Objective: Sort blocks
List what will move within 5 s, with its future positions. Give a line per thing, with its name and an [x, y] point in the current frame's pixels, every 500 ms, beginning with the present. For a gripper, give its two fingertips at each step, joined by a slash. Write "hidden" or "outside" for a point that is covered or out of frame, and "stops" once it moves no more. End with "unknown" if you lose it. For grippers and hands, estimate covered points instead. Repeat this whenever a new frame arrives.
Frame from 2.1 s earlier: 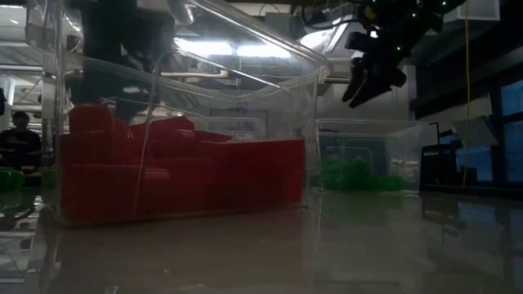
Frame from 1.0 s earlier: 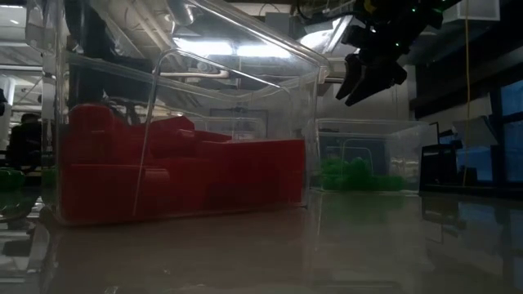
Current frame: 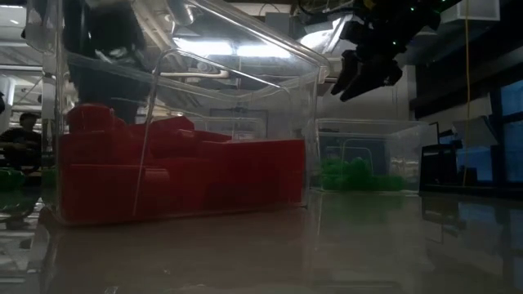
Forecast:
green block: hidden [172, 91] [194, 63] [210, 46] [221, 41] [221, 41] [219, 33] [219, 27] [222, 22] stops
robot's left gripper: [118, 154]/[132, 152] [178, 99]/[187, 90] [197, 69]/[204, 57] [213, 59]/[219, 46] [224, 56]/[231, 43] [227, 55]/[234, 41] [232, 37]/[236, 20] [232, 31]/[236, 13] [232, 22]/[235, 2] [233, 20]/[236, 0] [234, 17]/outside
robot's right gripper: [342, 97]/[333, 90] [316, 81]/[307, 78] [292, 73]/[284, 68] [291, 71]/[283, 65] [288, 65]/[281, 61] [279, 43]/[269, 33] [249, 26]/[247, 6] [246, 19]/outside [238, 8]/outside [221, 5]/outside [213, 10]/outside

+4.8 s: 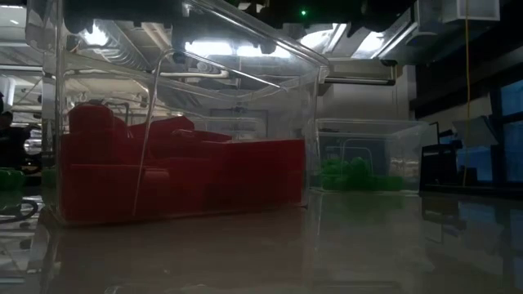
green block: [226, 21] [226, 21] [279, 8] [345, 65] [346, 100] [348, 134] [350, 168] stops
robot's left gripper: [234, 18]/outside [234, 18]/outside [211, 24]/outside [186, 59]/[196, 46] [180, 73]/[190, 60] [176, 80]/[186, 68] [173, 85]/[184, 73] [137, 130]/[154, 122] [115, 171]/[138, 166] [118, 181]/[142, 176] [115, 176]/[134, 177]
robot's right gripper: [212, 11]/outside [214, 11]/outside [254, 5]/outside [340, 74]/[338, 61] [353, 124]/[353, 114] [353, 121]/[351, 110] [354, 135]/[351, 123] [356, 99]/[354, 88] stops

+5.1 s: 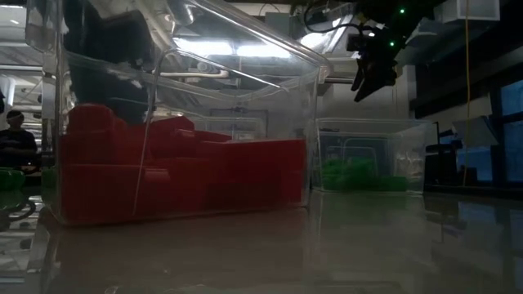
robot's left gripper: [115, 171]/[135, 171] [107, 175]/[132, 169] [116, 182]/[138, 177] [127, 180]/[132, 179] [130, 174]/[135, 174] [137, 162]/[138, 162] [131, 166]/[136, 166] [129, 143]/[138, 140] [114, 152]/[126, 150] [109, 161]/[124, 160] [112, 172]/[126, 172]

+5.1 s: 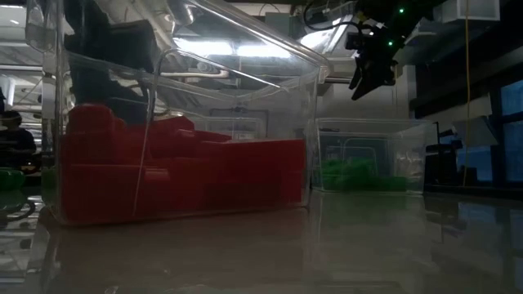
green block: hidden hidden [174, 66] [191, 45] [207, 25] [215, 15] [216, 14] [244, 12] [306, 51] [355, 128] [388, 172]
robot's left gripper: [111, 175]/[123, 175] [117, 175]/[118, 175] [168, 91]/[168, 91] [211, 31]/[211, 31] [217, 23]/[217, 23] [220, 13]/[220, 13] [219, 12]/[219, 12] [213, 6]/[214, 1] [150, 62]/[154, 55] [111, 102]/[119, 97] [99, 114]/[106, 110]
robot's right gripper: [354, 95]/[352, 85] [354, 95]/[352, 85] [331, 73]/[327, 69] [280, 11]/[270, 13] outside/[230, 1] outside outside outside [299, 42]/[298, 40] [342, 110]/[342, 106] [345, 116]/[344, 108]

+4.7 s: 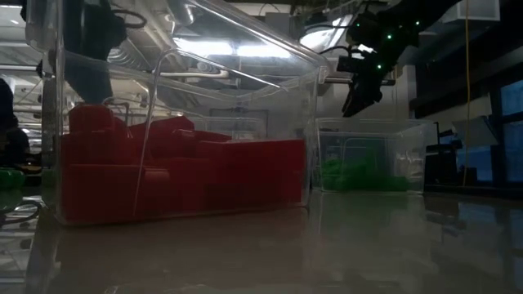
green block: [368, 162] [401, 178] stops
robot's left gripper: [105, 106]/[113, 101] [77, 117]/[81, 115] outside outside outside outside outside outside [7, 152]/outside [3, 138]/outside [8, 137]/outside

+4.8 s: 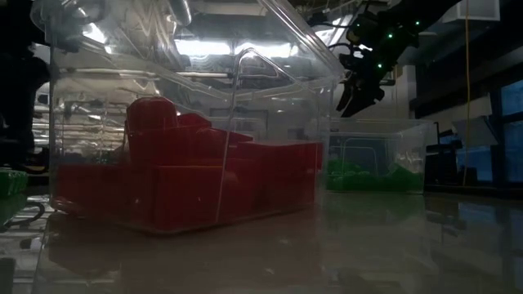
long green block: [7, 183] [7, 183] [8, 183] [17, 183] [32, 172] [28, 120] [55, 67] [126, 21] [187, 5] [212, 3] [219, 2]
robot's left gripper: [24, 137]/outside outside outside [43, 161]/[8, 186] [51, 180]/[47, 185] [70, 111]/[70, 112] [112, 28]/[112, 27] outside outside outside outside
robot's right gripper: [342, 114]/[338, 106] [342, 114]/[338, 106] [342, 114]/[338, 106] [342, 114]/[338, 106] [342, 114]/[338, 106] [342, 112]/[337, 103] [321, 82]/[319, 80] outside/[261, 3] outside outside outside

